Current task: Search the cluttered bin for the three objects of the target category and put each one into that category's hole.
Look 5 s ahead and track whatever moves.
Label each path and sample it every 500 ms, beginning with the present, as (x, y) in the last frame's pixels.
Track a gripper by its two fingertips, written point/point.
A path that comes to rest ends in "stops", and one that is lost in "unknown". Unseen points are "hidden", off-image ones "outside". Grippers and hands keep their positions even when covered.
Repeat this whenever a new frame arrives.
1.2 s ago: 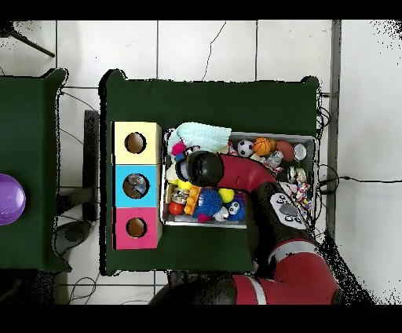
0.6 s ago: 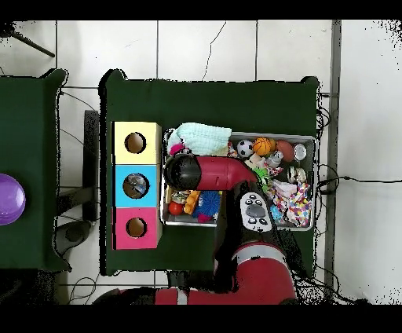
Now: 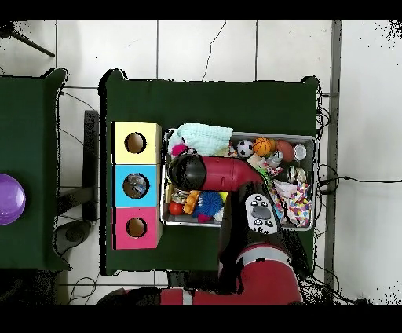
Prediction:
gripper: (194, 155)/(200, 165) (200, 150)/(206, 161) (203, 148)/(209, 159) (203, 154)/(209, 166) (205, 170)/(210, 182) (212, 177)/(218, 188) (215, 174)/(221, 185) (215, 167)/(221, 177) (217, 154)/(223, 164) (221, 152)/(227, 162) (231, 162)/(236, 172)

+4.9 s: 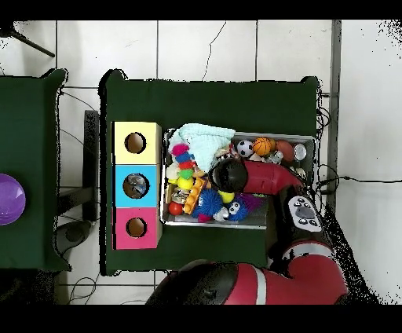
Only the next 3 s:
gripper: (230, 160)/(235, 170) (233, 167)/(238, 177) (230, 170)/(234, 181) (218, 174)/(222, 186) (202, 174)/(207, 185) (193, 175)/(199, 187) (186, 176)/(193, 186)

